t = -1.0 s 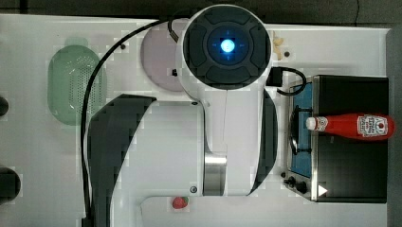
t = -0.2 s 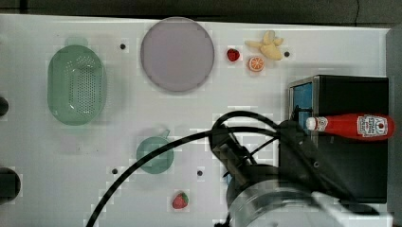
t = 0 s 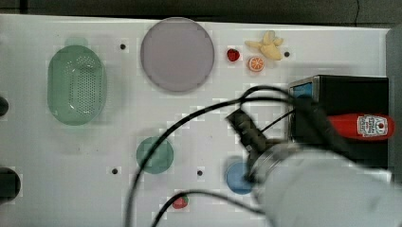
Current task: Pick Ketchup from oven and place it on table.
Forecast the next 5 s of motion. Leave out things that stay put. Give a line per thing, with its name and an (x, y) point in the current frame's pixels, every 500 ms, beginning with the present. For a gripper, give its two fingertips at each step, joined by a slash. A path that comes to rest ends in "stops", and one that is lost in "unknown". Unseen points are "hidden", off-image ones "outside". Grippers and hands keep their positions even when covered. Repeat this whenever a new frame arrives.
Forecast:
red ketchup bottle: (352, 126) (352, 126) (352, 126) (352, 126) (352, 126) (353, 124) (359, 125) (370, 119) (376, 116) hidden hidden
gripper: (272, 170)/(243, 126) (333, 156)/(320, 117) (370, 161)/(365, 125) (373, 146)/(373, 111) (362, 142)/(364, 111) (356, 139)/(357, 112) (363, 137)/(364, 115) (369, 143)/(367, 118) (368, 124)/(362, 93) (280, 107)/(265, 79) (203, 104)/(186, 85)

